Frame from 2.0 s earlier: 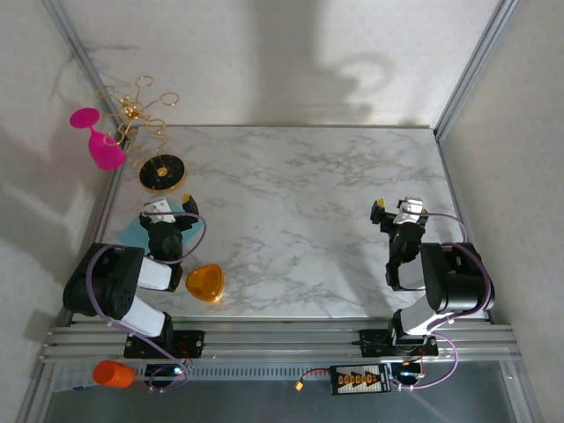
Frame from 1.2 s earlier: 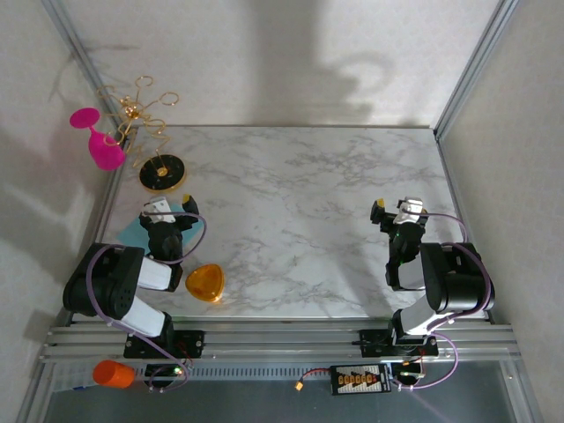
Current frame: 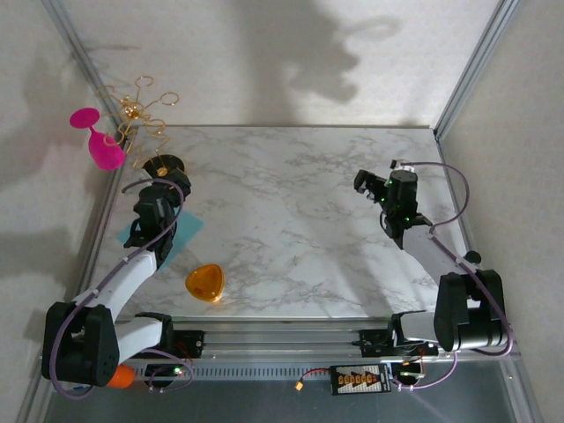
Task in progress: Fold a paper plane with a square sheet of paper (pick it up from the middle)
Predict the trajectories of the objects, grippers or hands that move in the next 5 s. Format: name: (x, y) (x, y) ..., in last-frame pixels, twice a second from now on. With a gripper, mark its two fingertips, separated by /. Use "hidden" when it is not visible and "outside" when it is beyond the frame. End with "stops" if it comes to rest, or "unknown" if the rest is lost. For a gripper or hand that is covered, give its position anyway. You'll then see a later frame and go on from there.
light blue square paper sheet: (160, 234) (160, 234) (165, 231) (219, 231) (273, 231) (294, 232) (294, 234) (294, 235) (284, 237) stops
robot's left gripper: (151, 193)/(174, 174) (156, 229)/(175, 206) (166, 228)/(184, 208) (199, 212)/(219, 197) (272, 217)/(295, 210) (292, 228)/(316, 220) (245, 213)/(269, 200) (248, 222)/(273, 210) (252, 221)/(280, 212) (268, 228)/(297, 228) (269, 231)/(296, 233)
robot's right gripper: (363, 175)/(390, 185) (337, 182)/(362, 192) (332, 182)/(357, 192) (332, 182)/(356, 192) (336, 182)/(361, 194) (338, 184)/(363, 196) (303, 217)/(331, 221) (299, 225)/(324, 234) (295, 219)/(317, 236) (337, 209)/(361, 225) (343, 208)/(367, 224)

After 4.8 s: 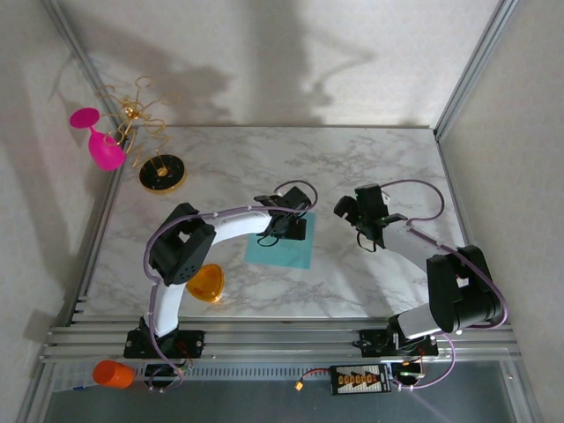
light blue square paper sheet: (282, 237) (282, 237) (282, 237) (283, 237) (288, 228) (292, 220) (288, 231) (286, 234) stops
robot's left gripper: (270, 229)/(298, 231) (269, 231)/(294, 233) (271, 230)/(292, 232) (274, 230)/(292, 232) (282, 228)/(291, 227) (288, 215)/(295, 212) (278, 228)/(283, 225) (276, 230)/(281, 228) (274, 229)/(281, 227) (265, 233)/(281, 229) (267, 233)/(276, 230)
robot's right gripper: (343, 208)/(367, 225) (342, 207)/(365, 224) (342, 207)/(365, 224) (342, 207)/(364, 224) (342, 207)/(363, 225) (330, 199)/(348, 213) (311, 214)/(317, 218) (294, 225)/(296, 226) (293, 230)/(294, 230) (292, 229)/(293, 229) (292, 226)/(298, 229)

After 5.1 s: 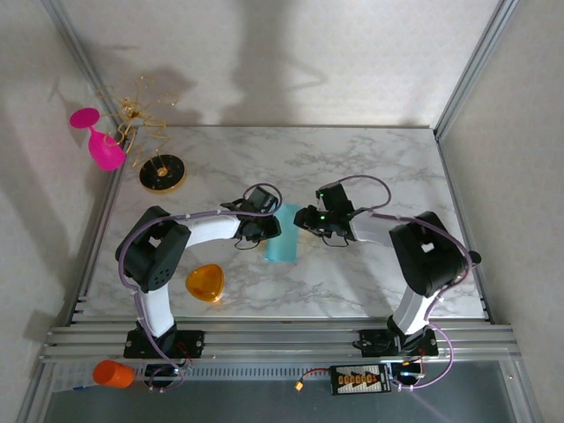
robot's left gripper: (266, 233)/(276, 231) (266, 234)/(274, 230) (265, 234)/(273, 230) (265, 234)/(273, 231) (265, 234)/(273, 230) (265, 234)/(273, 231) (265, 234)/(273, 231) (265, 234)/(273, 231) (256, 216)/(266, 212) (275, 225)/(281, 223) (273, 229)/(278, 228)
robot's right gripper: (296, 222)/(304, 226) (323, 213)/(335, 221) (323, 213)/(334, 221) (322, 214)/(333, 222) (322, 215)/(333, 223) (300, 223)/(305, 226) (288, 225)/(288, 226) (289, 231)/(290, 231) stops

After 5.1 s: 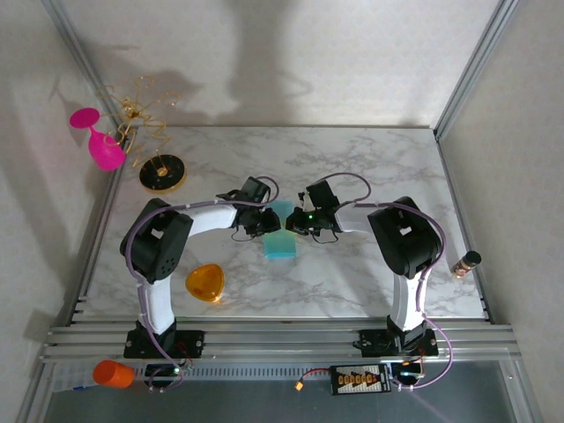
robot's left gripper: (272, 230)/(277, 228) (254, 228)/(259, 226) (272, 237)/(275, 235) (255, 240)/(258, 239) (275, 240)/(277, 239) (262, 247)/(264, 246) (271, 243)/(273, 242) (266, 252)/(268, 251) (259, 259)/(262, 259) (271, 229)/(274, 229) (267, 224)/(270, 223)

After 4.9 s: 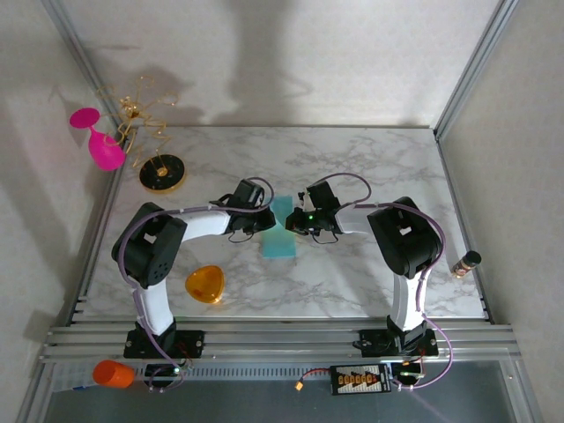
robot's left gripper: (270, 222)/(272, 222) (257, 221)/(260, 220) (275, 213)/(278, 212) (269, 215)/(271, 214) (262, 210)/(264, 209) (273, 210)/(275, 209) (254, 203)/(256, 202) (269, 202)/(271, 201) (258, 201)/(260, 200) (251, 195)/(253, 194) (261, 211)/(262, 210)

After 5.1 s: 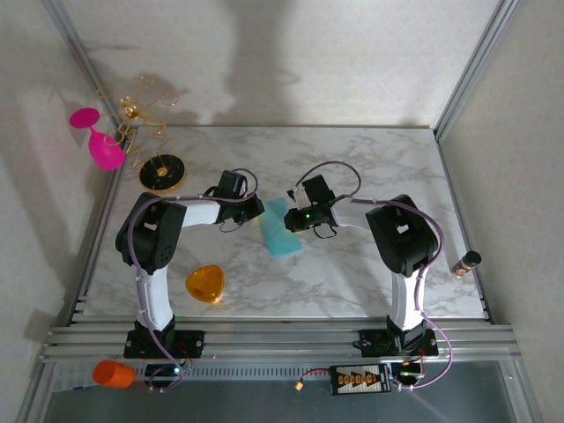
robot's left gripper: (261, 211)/(262, 210) (261, 211)/(262, 210) (261, 211)/(262, 210) (261, 211)/(262, 210) (261, 211)/(262, 210) (261, 210)/(263, 208) (251, 195)/(260, 190) (253, 216)/(261, 208) (273, 217)/(277, 213) (269, 219)/(274, 216) (269, 219)/(273, 216)
robot's right gripper: (287, 225)/(287, 225) (274, 232)/(274, 232) (264, 233)/(264, 233) (260, 235)/(260, 235) (268, 248)/(268, 248) (275, 256)/(276, 256) (284, 225)/(288, 226) (286, 227)/(289, 229) (289, 216)/(298, 222) (292, 237)/(303, 243) (291, 245)/(301, 250)

